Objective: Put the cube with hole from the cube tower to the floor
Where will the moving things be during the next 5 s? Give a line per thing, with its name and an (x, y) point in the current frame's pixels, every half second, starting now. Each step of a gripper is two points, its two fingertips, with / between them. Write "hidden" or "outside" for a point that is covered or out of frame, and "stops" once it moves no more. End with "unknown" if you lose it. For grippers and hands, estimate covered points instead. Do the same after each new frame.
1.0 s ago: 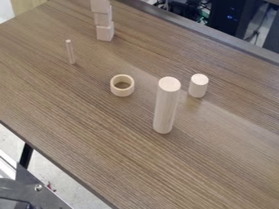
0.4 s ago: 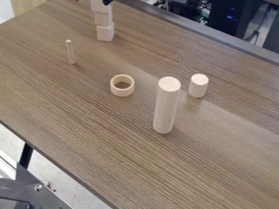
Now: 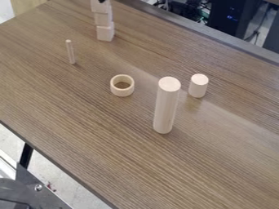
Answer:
wooden cube with hole: (100, 3) (100, 3) (100, 3) (100, 3) (100, 3) (100, 3) (100, 3) hidden hidden hidden (142, 41)
black robot gripper: (73, 0)/(101, 3) (80, 0)/(109, 3) (83, 0)/(113, 3) (80, 2)/(111, 5) (82, 4)/(112, 8) (84, 8)/(111, 12) (88, 8)/(109, 10) (89, 4)/(110, 6) (102, 18)/(123, 21) (119, 37)/(138, 42) (129, 48)/(147, 54)

